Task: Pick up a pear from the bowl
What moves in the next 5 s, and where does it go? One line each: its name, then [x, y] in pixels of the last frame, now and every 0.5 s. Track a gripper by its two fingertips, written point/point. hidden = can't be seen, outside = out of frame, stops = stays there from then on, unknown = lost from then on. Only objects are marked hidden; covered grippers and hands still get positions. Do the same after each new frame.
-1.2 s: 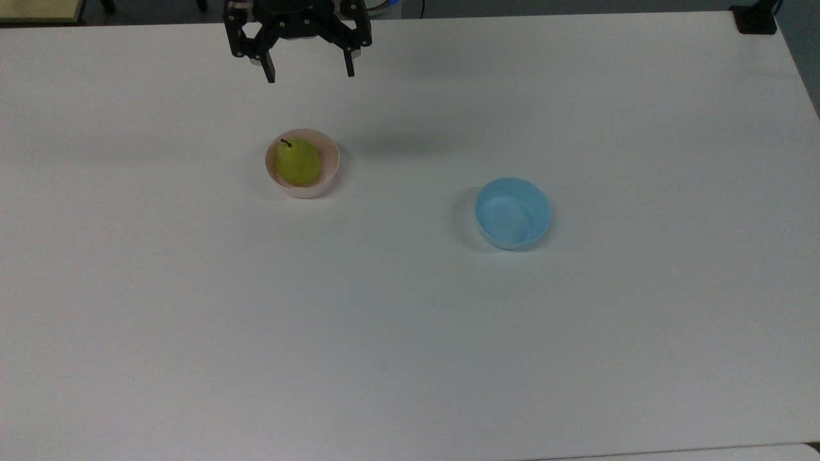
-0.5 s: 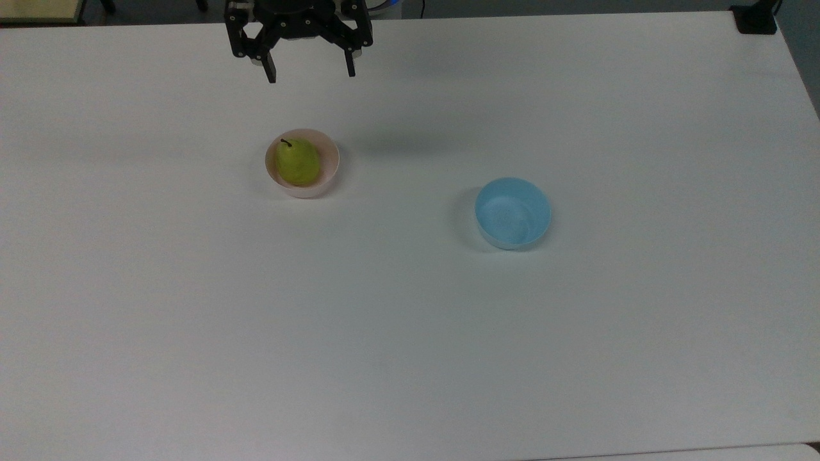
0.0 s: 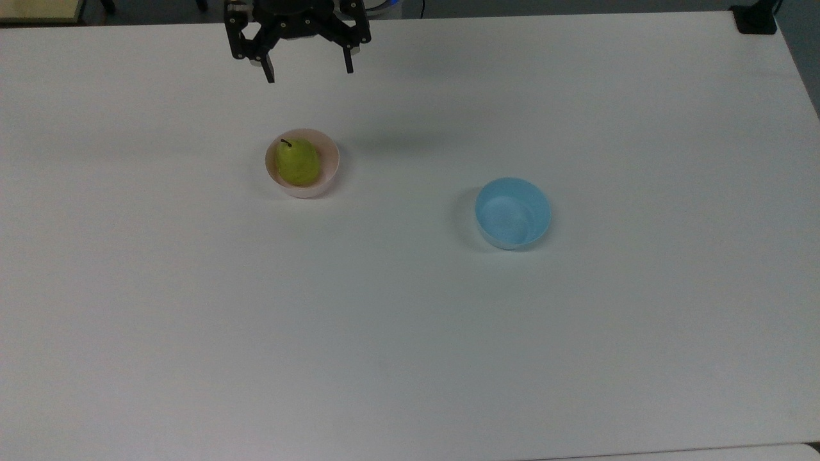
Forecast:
green pear: [297, 163] [297, 163] [297, 163] [297, 163] [297, 163] [298, 163] [300, 163] [292, 142] [283, 115] [257, 116] [196, 155]
gripper: [273, 77]/[345, 68] [242, 83]/[308, 64] [243, 108]/[304, 87] [259, 136]/[314, 116] [270, 150]/[311, 134] [279, 161]/[311, 149] [281, 161]/[308, 150] [273, 148]/[301, 136] [263, 103]/[295, 90] [238, 104]/[272, 92] [167, 155]/[203, 146]

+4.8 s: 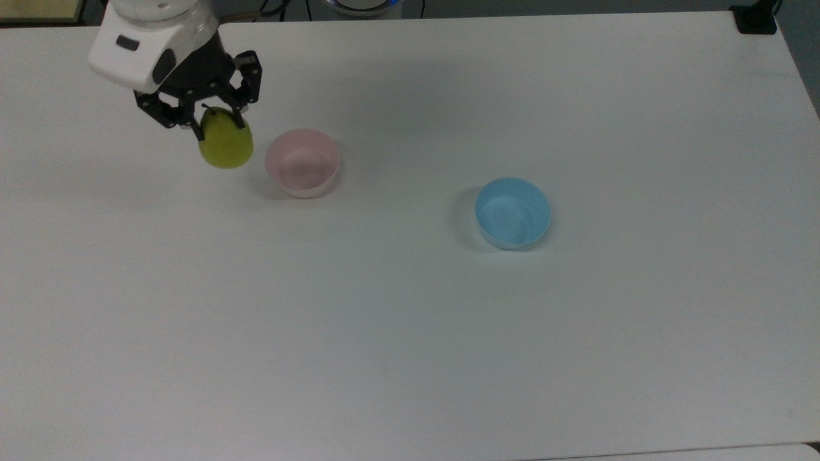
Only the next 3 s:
green pear: [225, 138] [153, 178] [127, 206] stops
gripper: [201, 134]/[237, 124] [113, 176]/[148, 169] [103, 201]/[134, 196] [93, 202]/[136, 196] [66, 153]/[137, 150] [173, 21]/[251, 23] [281, 23]/[356, 15]

